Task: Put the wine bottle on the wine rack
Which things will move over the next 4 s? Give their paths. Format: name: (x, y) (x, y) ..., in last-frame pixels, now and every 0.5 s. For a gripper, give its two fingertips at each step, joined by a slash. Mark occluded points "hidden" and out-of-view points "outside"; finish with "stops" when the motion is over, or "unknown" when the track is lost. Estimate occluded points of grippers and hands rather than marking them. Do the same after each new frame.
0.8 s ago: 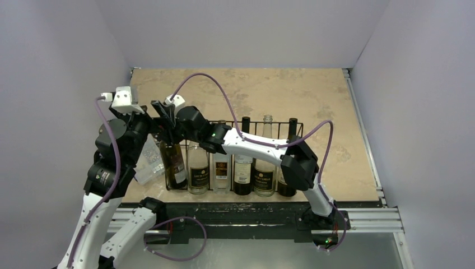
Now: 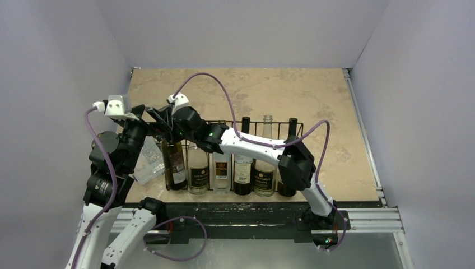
robot's left gripper: (144, 104)/(170, 104) (143, 105)/(169, 105) (143, 105)/(170, 105) (143, 105)/(169, 105) (143, 105)/(169, 105) (140, 107)/(166, 107) (126, 108)/(152, 109) (103, 119)/(130, 119) (91, 121)/(118, 118)
robot's right gripper: (163, 133)/(169, 130) (162, 137)/(176, 132) (163, 138)/(180, 132) (168, 139)/(186, 131) (172, 136)/(190, 128) (184, 126)/(205, 115) (263, 98)/(292, 92) (335, 78)/(366, 81) (359, 75)/(388, 81)

